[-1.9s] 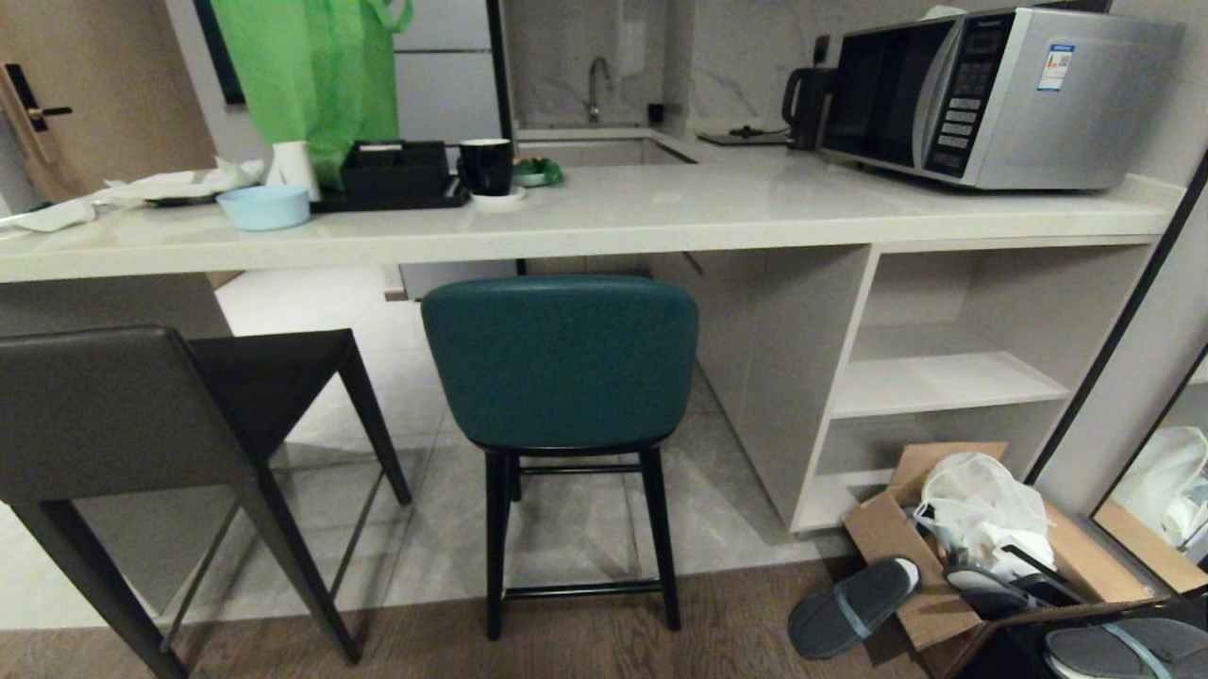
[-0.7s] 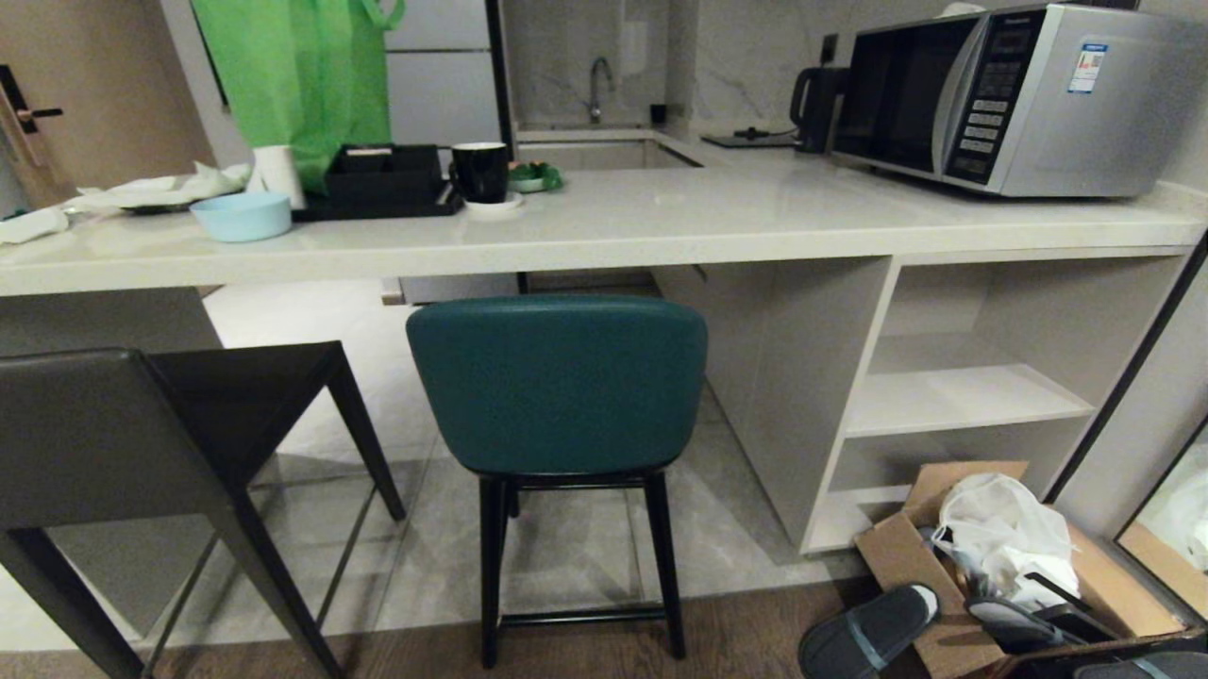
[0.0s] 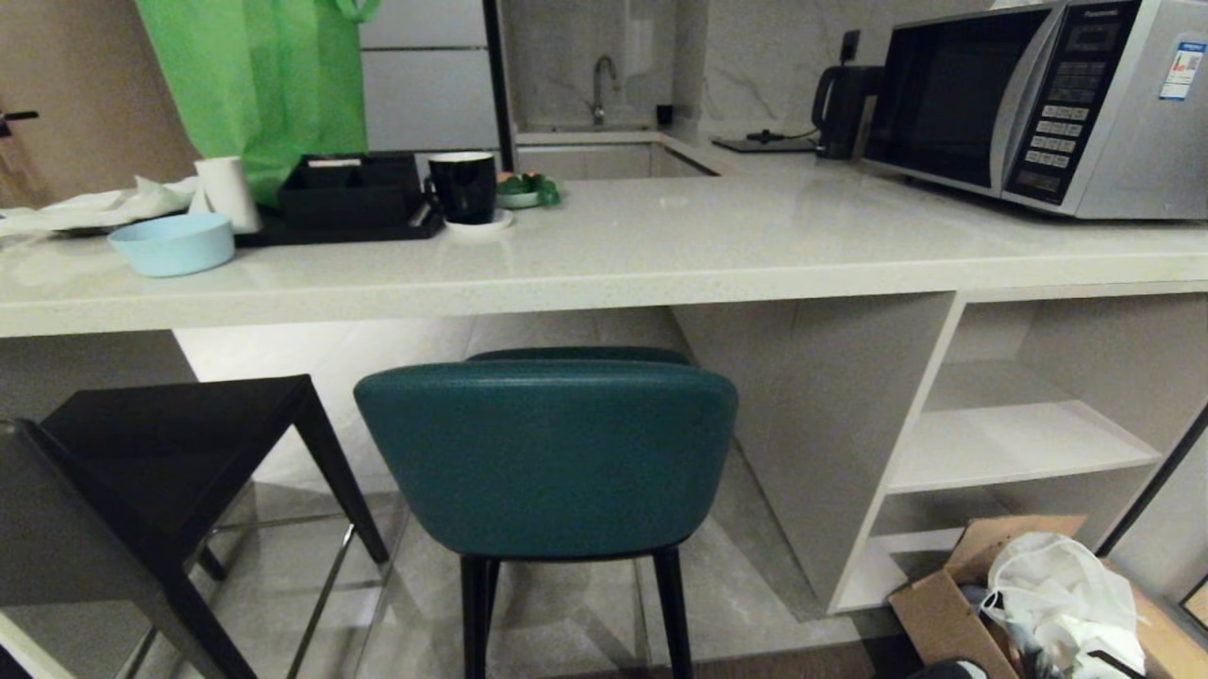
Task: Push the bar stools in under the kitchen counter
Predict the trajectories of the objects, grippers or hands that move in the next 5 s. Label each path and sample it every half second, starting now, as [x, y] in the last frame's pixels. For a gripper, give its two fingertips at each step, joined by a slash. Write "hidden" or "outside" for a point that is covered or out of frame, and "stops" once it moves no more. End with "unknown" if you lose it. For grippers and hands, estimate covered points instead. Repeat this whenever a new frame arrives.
teal bar stool: [553, 509] [541, 555] [540, 558] [540, 558] [540, 558] [540, 558] [540, 558] [544, 557] [557, 554] [581, 553] [581, 554]
robot's left gripper: outside outside outside outside [208, 540]/[212, 540] [285, 512]/[288, 511] [317, 493]/[320, 493] [361, 486]/[364, 486] [396, 502]/[398, 503] [421, 503]/[423, 503] [424, 522]/[427, 523]
robot's right gripper: outside outside outside outside [1127, 622]/[1129, 621] [962, 516]/[964, 516] [812, 487]/[813, 486] [783, 474]/[785, 474] [773, 465]/[775, 465] [783, 477]/[785, 477] [781, 478]/[782, 478]

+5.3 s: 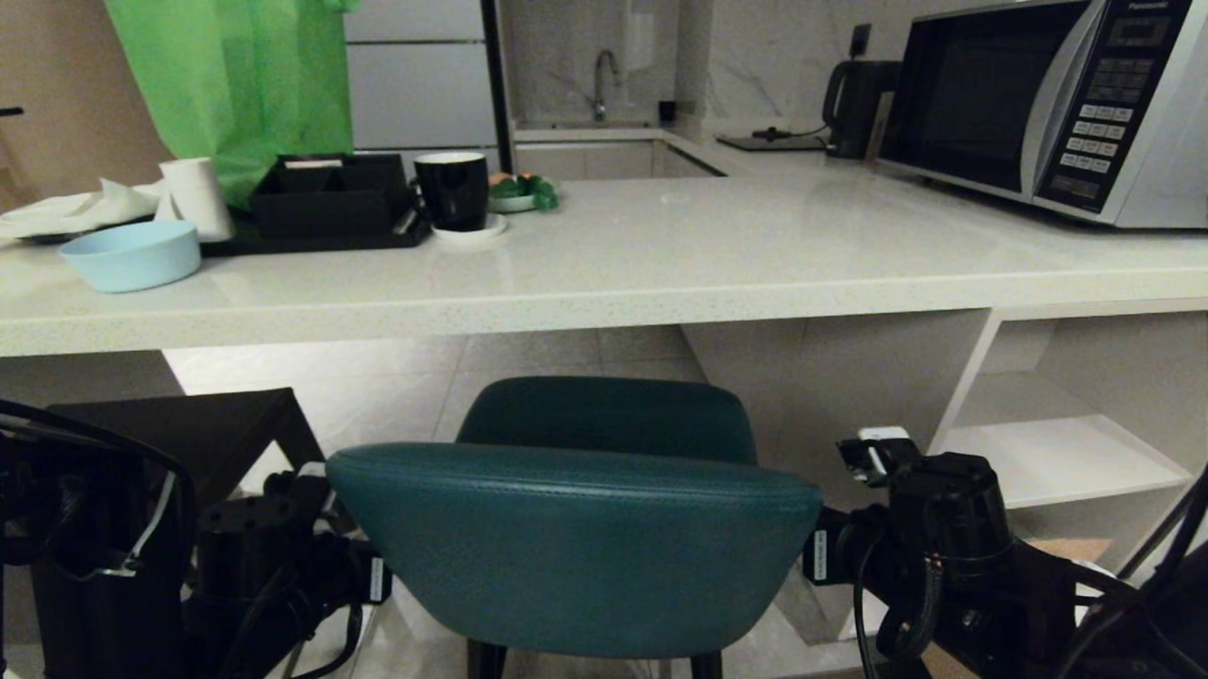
teal bar stool: [581, 555] [581, 555] [581, 555] [581, 555] [589, 556] [588, 561] [589, 556] [591, 548] [600, 528] [604, 541] [607, 553]
robot's left gripper: [414, 524]/[416, 525] [401, 519]/[403, 520] [384, 512]/[386, 512] [373, 455]/[376, 455] [420, 457]/[423, 458] [415, 481]/[418, 482] [415, 482]/[417, 482] [421, 481]/[423, 482] [430, 484]/[432, 485] [435, 479]/[437, 479] [436, 466]/[439, 467]
robot's right gripper: [798, 494]/[800, 493] [805, 492]/[807, 492] [812, 492]/[814, 492] [829, 477]/[831, 477] [812, 469]/[814, 469] [802, 468]/[804, 468] [801, 473]/[803, 473] [799, 474]/[801, 474] [800, 476]/[802, 476] [799, 470]/[800, 470] [803, 458]/[804, 458]

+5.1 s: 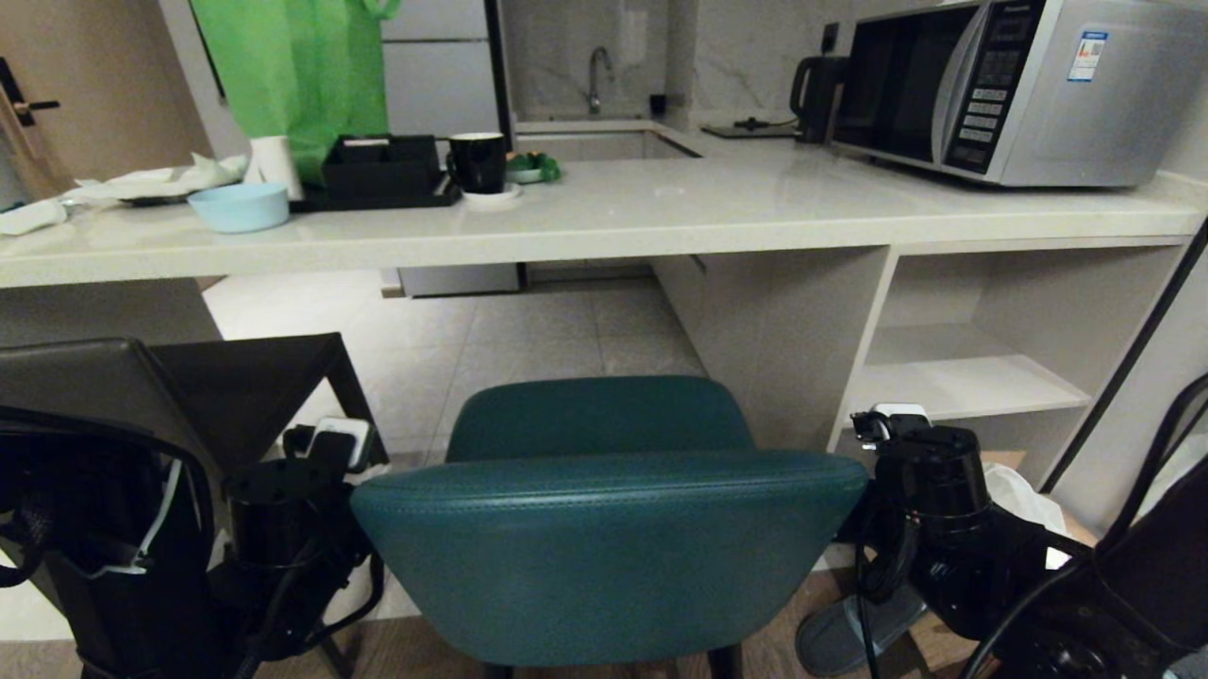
teal bar stool: [608, 555] [608, 563] [616, 569] [621, 573] [622, 573] [617, 575] [599, 579] stops
robot's left gripper: [437, 466]/[439, 466] [431, 482]/[434, 482] [434, 493]/[437, 493] [439, 496]/[442, 496] [440, 495]/[443, 495] [441, 494]/[444, 494] [390, 474]/[393, 474] [353, 474]/[356, 474] [270, 421]/[273, 421] [90, 400]/[95, 399] outside
robot's right gripper: [803, 457]/[805, 457] [806, 462]/[807, 462] [820, 473]/[822, 473] [827, 480]/[829, 480] [825, 477]/[827, 477] [824, 478]/[825, 478] [830, 467]/[831, 467] [846, 464]/[848, 464] [960, 387]/[963, 387] outside outside

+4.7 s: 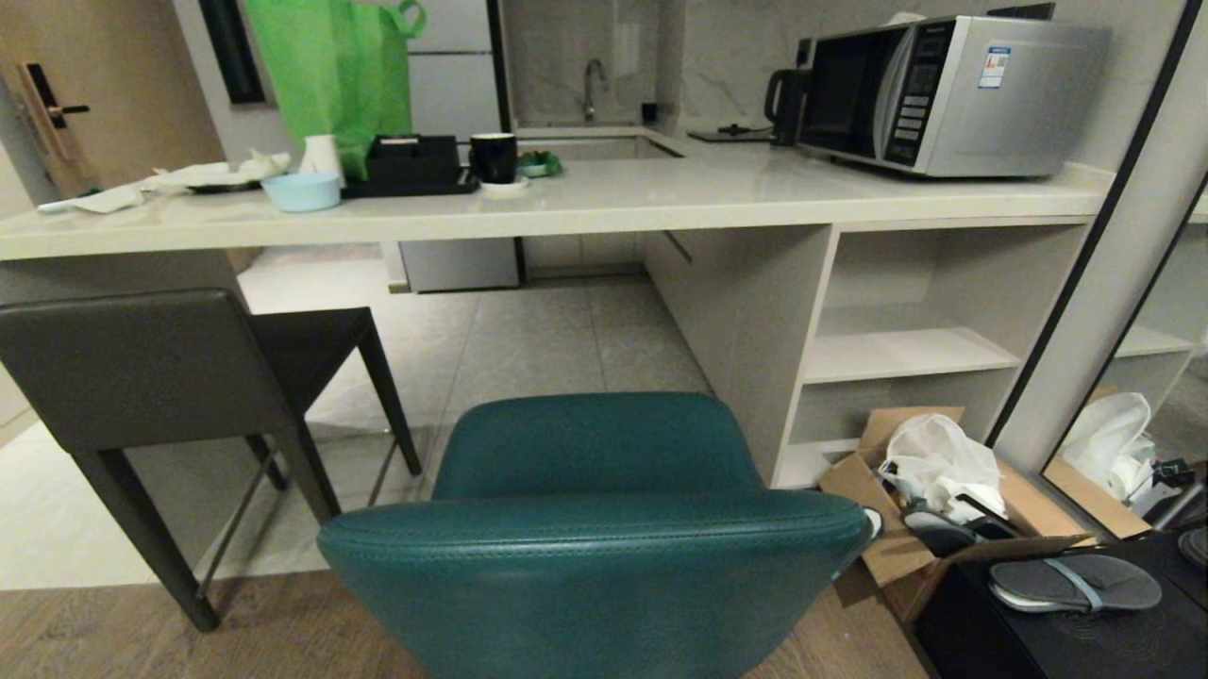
teal bar stool: [595, 579] [595, 579] [595, 579] [595, 579] [596, 568] [598, 552] [633, 547] [686, 547] [771, 546] [864, 545] [930, 544]

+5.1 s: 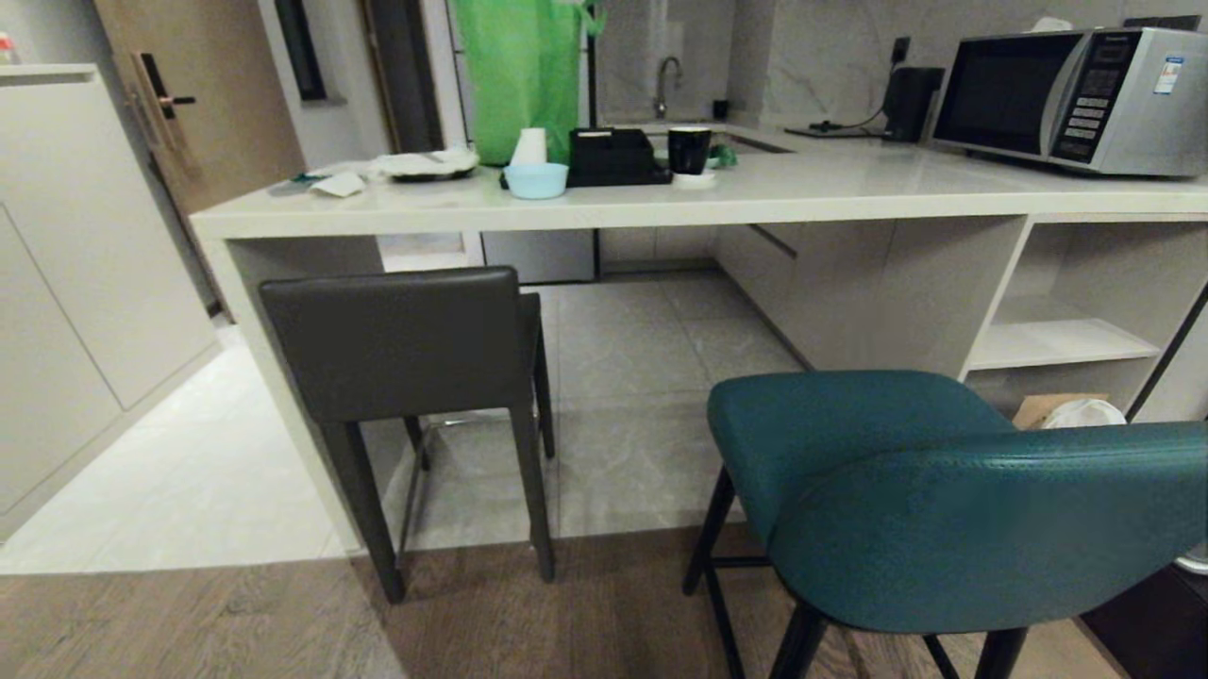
teal bar stool: [948, 543] [996, 540] [1046, 536] [1078, 534] [1105, 545] [1152, 588] [1204, 652] [1206, 677] stops

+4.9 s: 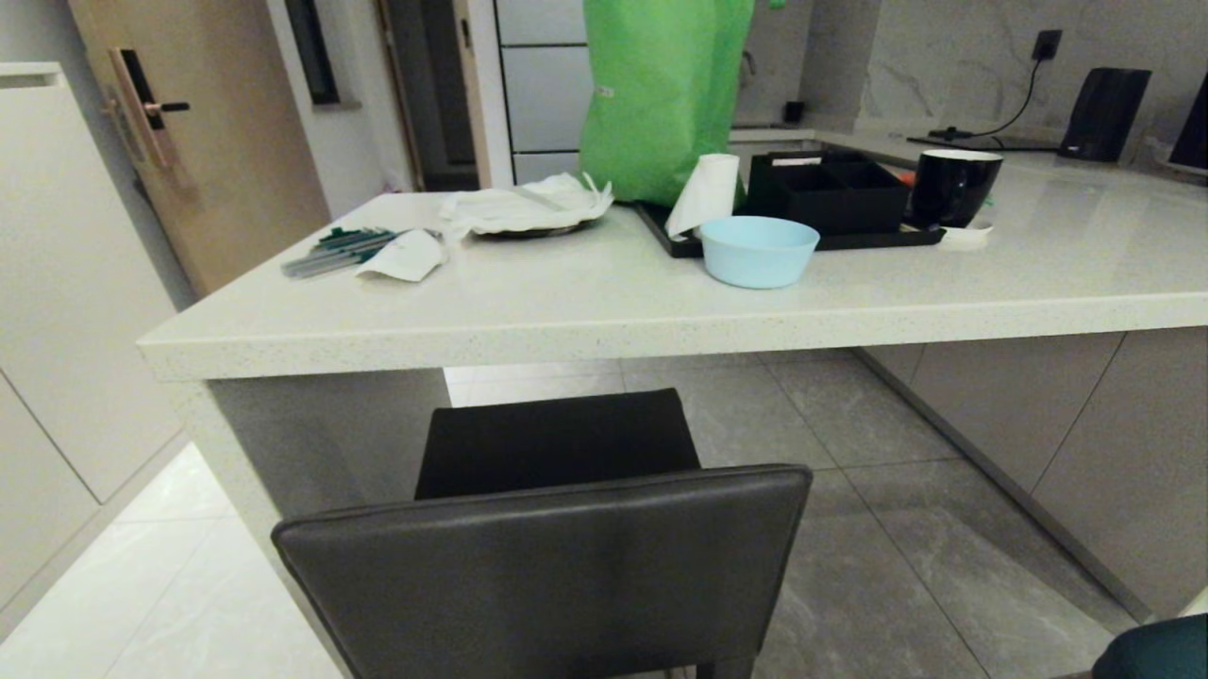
robot's left gripper: outside outside outside [6, 638]/outside [254, 611]/outside [227, 480]/[273, 562] [255, 531]/[267, 628] [292, 510]/[299, 588] [319, 501]/[331, 569] [351, 519]/[357, 588] [361, 525]/[364, 604]
robot's right gripper: outside outside outside outside outside/[1061, 537] [1060, 563]/[1088, 478] outside/[985, 567] [901, 588]/[895, 497] [806, 550]/[814, 472] [758, 561]/[768, 481] [747, 570]/[757, 488]

